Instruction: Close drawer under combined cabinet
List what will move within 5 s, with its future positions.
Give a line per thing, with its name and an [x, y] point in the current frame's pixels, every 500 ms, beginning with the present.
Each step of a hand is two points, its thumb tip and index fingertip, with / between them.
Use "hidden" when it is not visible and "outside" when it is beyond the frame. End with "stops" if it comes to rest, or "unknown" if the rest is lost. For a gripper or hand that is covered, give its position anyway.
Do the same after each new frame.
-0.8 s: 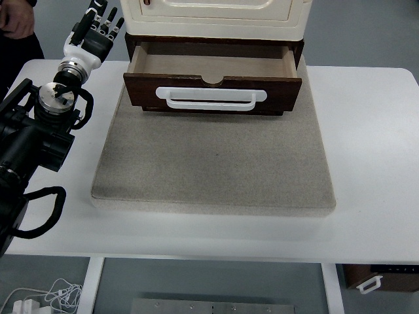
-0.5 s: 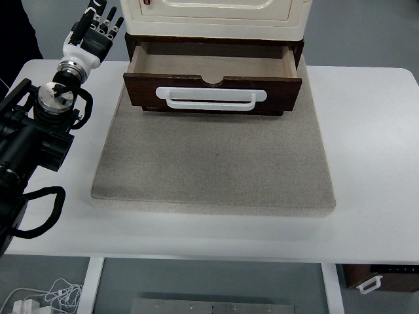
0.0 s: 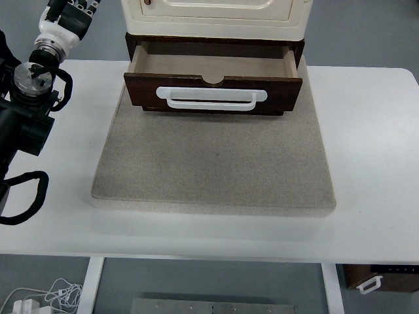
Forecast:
dark wooden drawer with white handle: [213, 77] [213, 77] [213, 77] [213, 77] [213, 77] [213, 77] [213, 77] [212, 75] [212, 71] [212, 67] [213, 64]
black and white robot hand: [66, 0]/[77, 0] outside outside outside outside [248, 179]/[293, 132] [214, 176]/[253, 140] [205, 166]/[241, 131] [204, 155]/[237, 120] [204, 144]/[234, 109] [197, 134]/[224, 97]

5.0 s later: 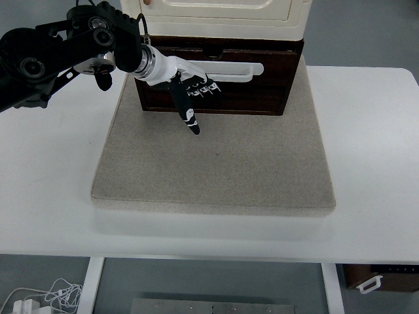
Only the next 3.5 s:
black and white robot hand: [197, 133]/[224, 97] [197, 128]/[221, 92] [197, 123]/[221, 86] [241, 85]/[278, 35] outside outside outside outside

